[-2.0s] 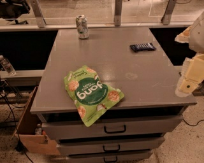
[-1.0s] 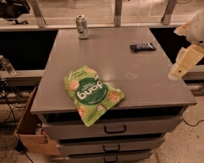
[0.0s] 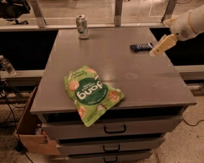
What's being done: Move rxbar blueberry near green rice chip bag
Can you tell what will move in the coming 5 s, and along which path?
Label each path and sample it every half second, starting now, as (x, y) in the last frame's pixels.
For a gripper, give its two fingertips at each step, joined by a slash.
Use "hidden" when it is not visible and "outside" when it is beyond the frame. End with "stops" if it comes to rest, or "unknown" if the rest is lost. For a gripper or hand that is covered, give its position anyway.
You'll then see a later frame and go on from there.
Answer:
robot gripper with yellow fingers: (152, 54)/(164, 23) (144, 51)/(159, 25) (138, 53)/(154, 31) (135, 53)/(150, 35) (136, 50)/(145, 40) (138, 47)/(140, 45) (140, 48)/(141, 46) (141, 49)/(142, 46) (141, 48)/(142, 46) (143, 48)/(144, 46) (142, 47)/(143, 45)

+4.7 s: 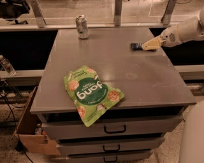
blue rxbar snack bar: (143, 47) (143, 47) (143, 47) (143, 47) (143, 47) (143, 47) (143, 47) (143, 48) (142, 48) (141, 47) (142, 41)
robot gripper with yellow fingers: (143, 48)/(144, 46) (141, 47)/(143, 44) (138, 46)/(143, 42) (136, 45)/(145, 39) (135, 46)/(145, 39) (134, 49)/(143, 40) (133, 51)/(142, 42) (136, 50)/(138, 46) (140, 47)/(141, 45) (143, 42)/(143, 41) (144, 36)/(144, 34)

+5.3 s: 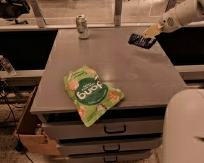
blue rxbar snack bar: (142, 41) (141, 46) (144, 52) (146, 58) (149, 64) (144, 74) (139, 84) (135, 89) (132, 91) stops
robot gripper with yellow fingers: (144, 36)/(144, 34) (142, 41)/(142, 39) (145, 47)/(144, 45) (147, 52)/(147, 50) (149, 57)/(149, 55) (145, 67)/(144, 65) (140, 77)/(139, 75) (135, 82)/(135, 80) (133, 84)/(132, 82) (135, 81)/(136, 78) (139, 77)/(140, 73)

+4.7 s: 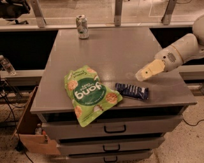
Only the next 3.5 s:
robot gripper with yellow fingers: (139, 78)/(139, 74) (140, 77)/(140, 73) (140, 76)/(141, 73) (140, 74)/(140, 71) (139, 72)/(140, 70) (162, 60)/(159, 57) (181, 46)/(174, 42) (179, 48)/(172, 40)

